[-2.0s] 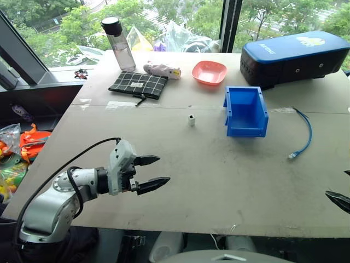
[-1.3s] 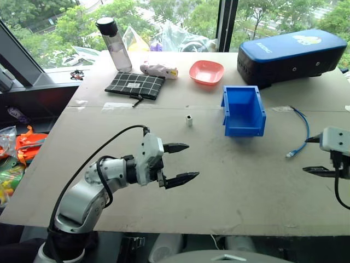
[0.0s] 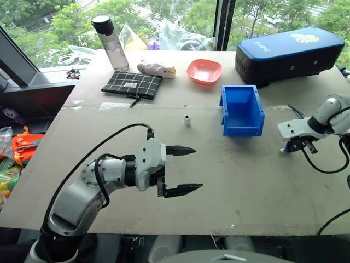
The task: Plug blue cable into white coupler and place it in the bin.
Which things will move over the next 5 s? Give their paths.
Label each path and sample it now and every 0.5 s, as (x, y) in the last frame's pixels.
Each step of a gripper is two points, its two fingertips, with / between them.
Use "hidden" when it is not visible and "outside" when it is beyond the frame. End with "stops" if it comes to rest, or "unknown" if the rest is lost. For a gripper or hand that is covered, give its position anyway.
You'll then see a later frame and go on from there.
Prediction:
blue network cable: (304, 131) (261, 159) (247, 150) (252, 149) (258, 147) (259, 147) (261, 146) (259, 151) (261, 139) (265, 136) (265, 135)
left gripper: (196, 151)/(203, 185) (179, 151)/(189, 178) (186, 153)/(196, 180) (199, 155)/(205, 172) (211, 156)/(214, 163) (218, 160)/(220, 164) (231, 158)/(233, 162) (234, 158)/(236, 162) (236, 148)/(237, 150) stops
right gripper: (286, 148)/(287, 152) (230, 171)/(231, 175) (221, 162)/(221, 173) (237, 165)/(232, 188) (259, 177)/(246, 202) (262, 182)/(246, 207) (265, 181)/(248, 205) (259, 172)/(240, 182) (244, 151)/(238, 154) (240, 143)/(238, 145) (239, 141)/(237, 143)

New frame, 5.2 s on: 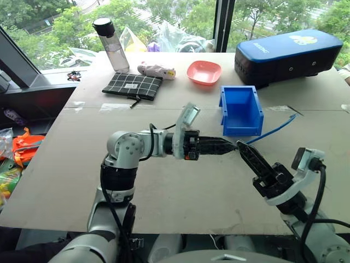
blue network cable: (265, 135) (269, 132) (270, 134) (273, 137) (256, 129) (239, 124) (231, 125) (227, 125) (217, 126) (208, 128) (220, 126)
white coupler: hidden (190, 121) (189, 120) (191, 123) (205, 148) (213, 164) (213, 165) (212, 166) (211, 167) (209, 168) (216, 163)
left gripper: (236, 146)/(237, 148) (170, 121)/(184, 133) (181, 117)/(191, 128) (189, 122)/(193, 128) (204, 147)/(205, 154) (213, 162)/(212, 170) (212, 162)/(212, 170) (211, 162)/(211, 171) (210, 163)/(210, 172) (208, 163)/(208, 174) (209, 156)/(209, 177)
right gripper: (239, 140)/(237, 142) (245, 137)/(242, 139) (244, 140)/(242, 142) (246, 143)/(244, 145) (233, 147)/(230, 150) (220, 152)/(218, 155) (215, 155)/(212, 159) (214, 155)/(211, 159) (211, 157)/(210, 161) (208, 158)/(206, 163) (216, 151)/(212, 156)

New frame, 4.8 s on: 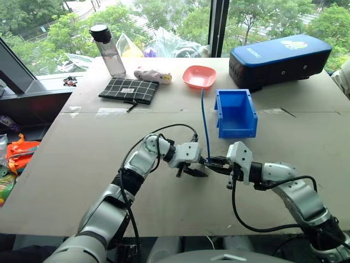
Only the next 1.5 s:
blue network cable: (206, 129) (227, 118) (239, 105) (247, 98)
white coupler: (208, 170) (224, 152) (238, 134) (247, 123)
left gripper: (207, 162)/(208, 176) (202, 149)/(206, 169) (189, 137)/(201, 155) (177, 135)/(194, 153)
right gripper: (206, 159)/(204, 163) (228, 136)/(221, 144) (249, 112)/(237, 123) (269, 112)/(255, 129)

